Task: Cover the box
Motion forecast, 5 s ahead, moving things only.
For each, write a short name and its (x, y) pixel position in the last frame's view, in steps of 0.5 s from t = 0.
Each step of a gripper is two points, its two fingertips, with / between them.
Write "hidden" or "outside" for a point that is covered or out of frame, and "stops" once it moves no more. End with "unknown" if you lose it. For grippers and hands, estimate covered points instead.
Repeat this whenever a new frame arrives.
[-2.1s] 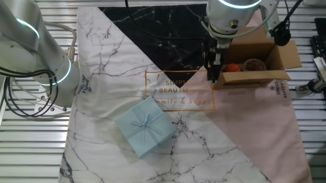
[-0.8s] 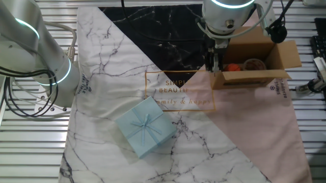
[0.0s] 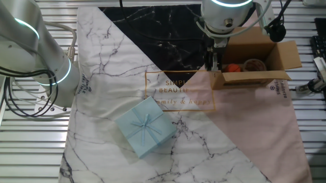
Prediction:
gripper: (208, 67)/(208, 67) (206, 62)/(206, 62) (202, 63)/(202, 63) (199, 61)/(199, 61) (200, 60)/(200, 60) (200, 60)/(200, 60) (200, 61)/(200, 61) (200, 61)/(200, 61) (202, 60)/(202, 60) (202, 60)/(202, 60) (206, 59)/(206, 59)

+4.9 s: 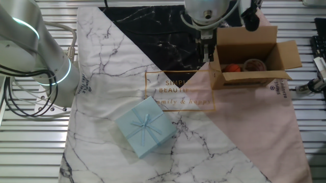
gripper: (205, 59)/(205, 59) (206, 58)/(206, 58) (210, 56)/(210, 56) (210, 54)/(210, 54) (213, 52)/(213, 52) (217, 50)/(217, 50) (218, 49)/(218, 49) (220, 49)/(220, 49) (222, 50)/(222, 50) (223, 50)/(223, 50) (225, 51)/(225, 51)

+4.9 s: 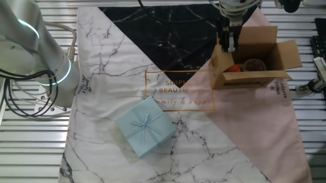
gripper: (225, 51)/(225, 51) (225, 52)/(225, 52) (226, 53)/(226, 53) (227, 55)/(227, 55) (227, 56)/(227, 56) (228, 58)/(228, 58) (228, 59)/(228, 59) (228, 60)/(228, 60) (227, 58)/(227, 58) (227, 54)/(227, 54) (227, 52)/(227, 52)

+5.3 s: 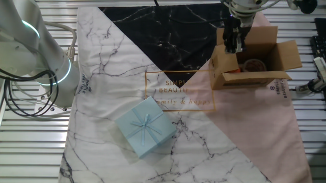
gripper: (228, 52)/(228, 52) (231, 49)/(231, 49) (237, 48)/(237, 48) (245, 47)/(245, 47) (250, 50)/(250, 50) (255, 49)/(255, 49) (258, 51)/(258, 51) stops

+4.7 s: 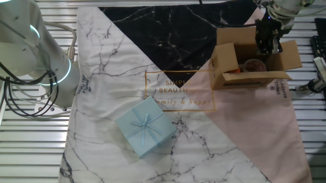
gripper: (258, 52)/(258, 52) (258, 52)/(258, 52) (258, 52)/(258, 52) (259, 52)/(259, 52) (259, 52)/(259, 52) (259, 51)/(259, 51) (264, 48)/(264, 48) (270, 47)/(270, 47) (274, 46)/(274, 46) (277, 46)/(277, 46) (282, 45)/(282, 45)

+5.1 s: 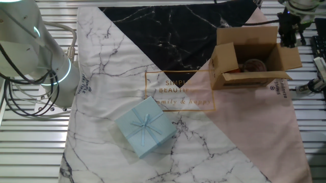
gripper: (283, 45)/(283, 45) (286, 45)/(286, 45) (290, 42)/(290, 42) (293, 42)/(293, 42) (296, 42)/(296, 42) (300, 41)/(300, 41) (302, 42)/(302, 42) stops

